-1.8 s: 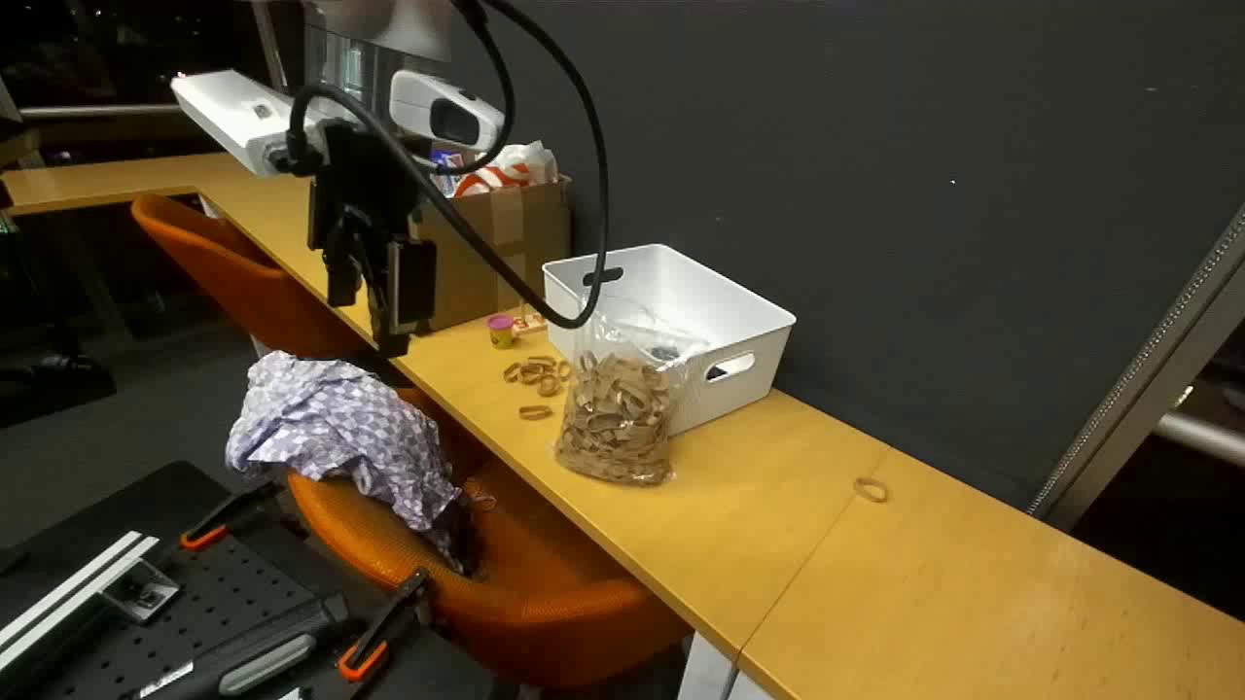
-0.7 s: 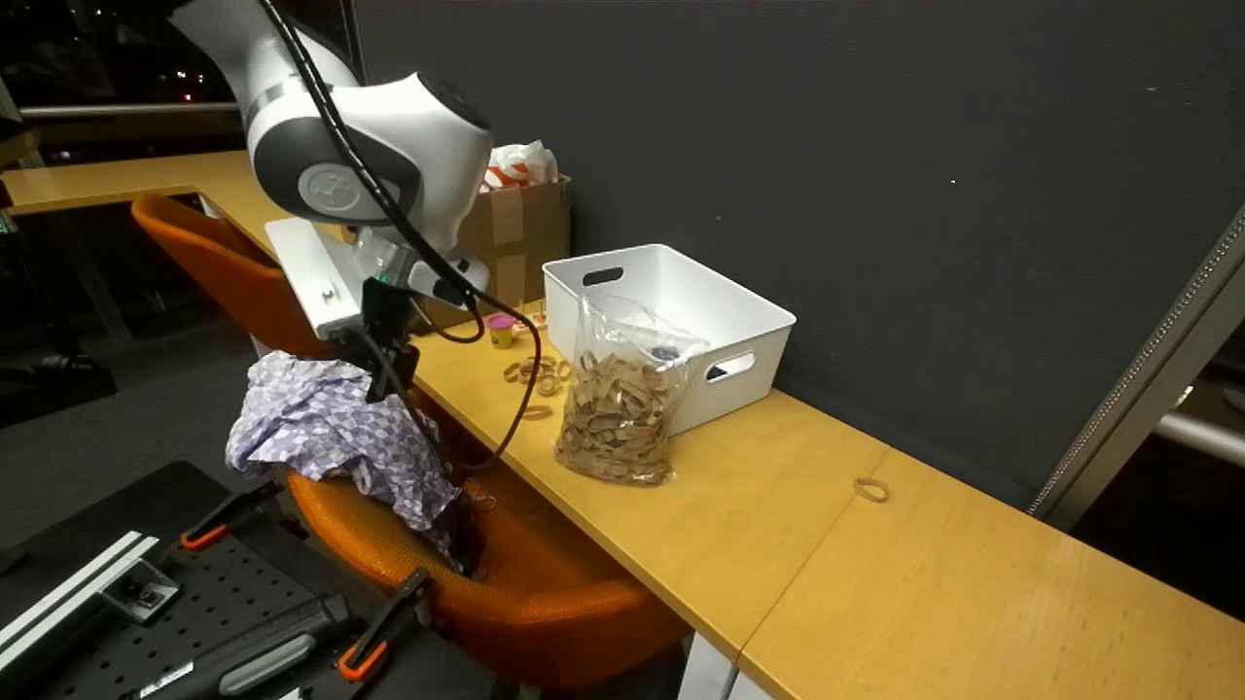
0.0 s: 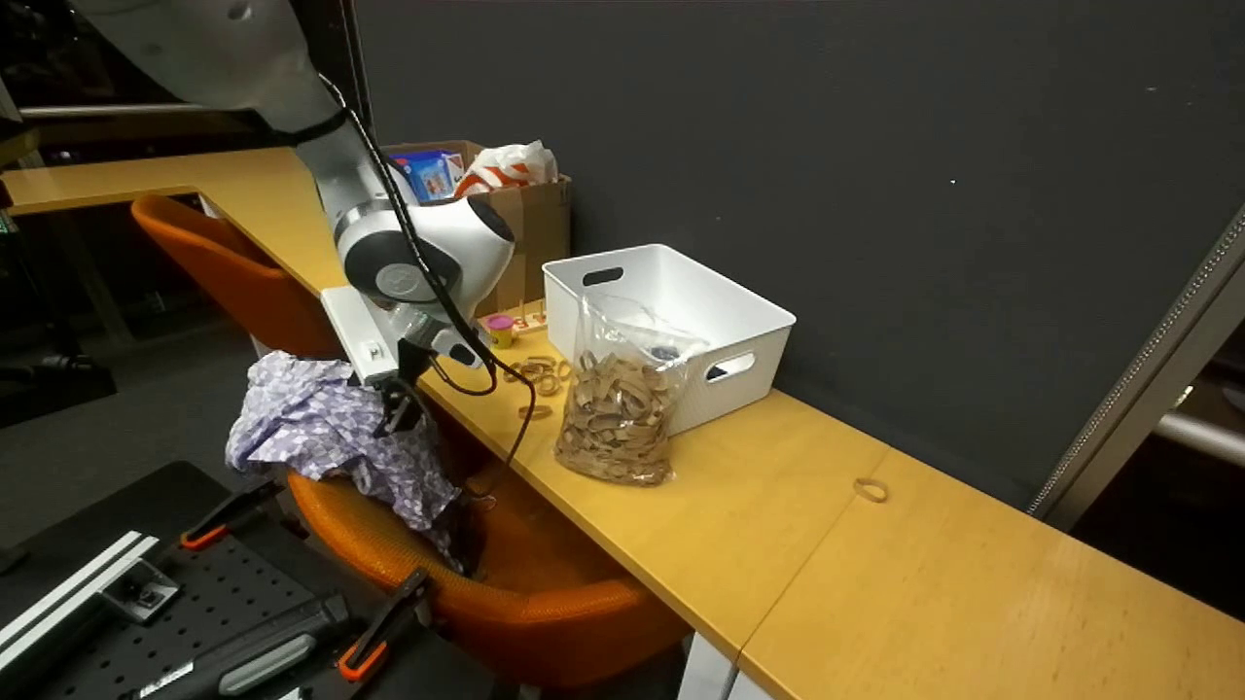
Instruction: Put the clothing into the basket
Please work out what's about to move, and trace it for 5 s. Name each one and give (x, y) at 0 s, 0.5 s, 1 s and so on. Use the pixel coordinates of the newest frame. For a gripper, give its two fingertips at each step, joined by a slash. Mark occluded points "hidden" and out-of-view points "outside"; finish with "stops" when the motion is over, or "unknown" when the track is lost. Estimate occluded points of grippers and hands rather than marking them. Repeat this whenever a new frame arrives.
purple checkered garment: (350, 439) (351, 438) (351, 435) (376, 402) (440, 335) (521, 272) (603, 242) (685, 212) (696, 265) (673, 352) (673, 352)
gripper: (380, 435)/(356, 388) (373, 438)/(358, 407) (364, 417)/(361, 411) (381, 359)/(378, 354) (469, 262)/(465, 259) (480, 196)/(475, 194) (514, 141)/(510, 139) (664, 108)/(659, 106) (716, 139)/(696, 137) (622, 170)/(580, 162) (493, 198)/(447, 181)

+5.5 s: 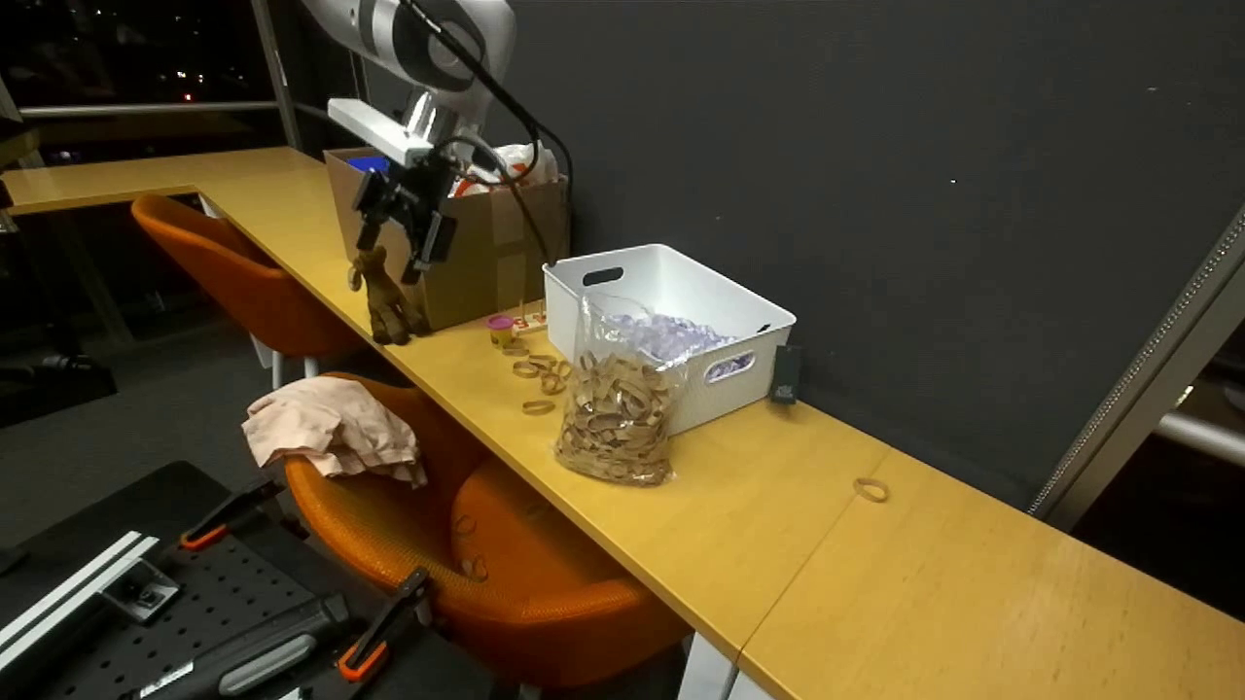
pale pink garment: (333, 430) (333, 430) (333, 431) (341, 413) (356, 381) (382, 308) (489, 292) (603, 281) (617, 296) (624, 314) (628, 329)
gripper: (408, 285)/(367, 254) (356, 438)/(325, 399) (338, 478)/(316, 449) (326, 445)/(320, 439) (341, 333)/(341, 333) (385, 239)/(385, 239) (540, 153)/(540, 153) (666, 194)/(666, 194) (763, 233)/(763, 233) (730, 201)/(730, 201) (669, 275)/(666, 275)

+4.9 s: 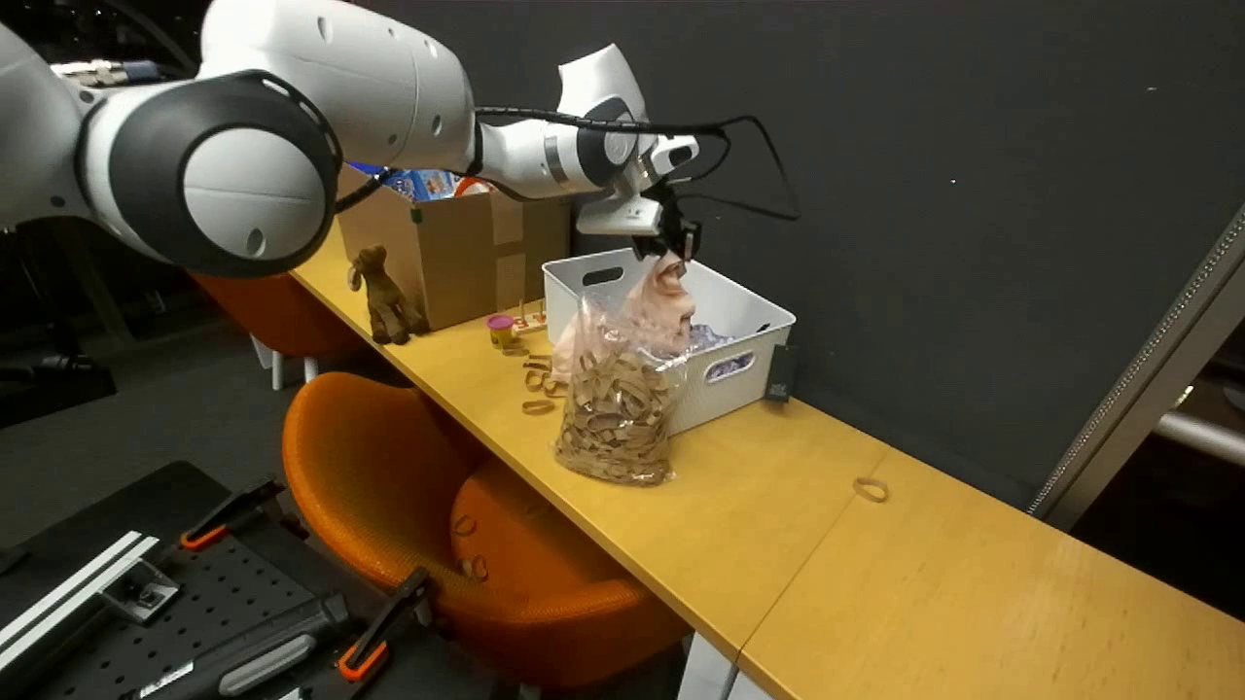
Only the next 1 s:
gripper: (682, 269)/(682, 269) (646, 214)/(625, 211) (596, 128)/(555, 124)

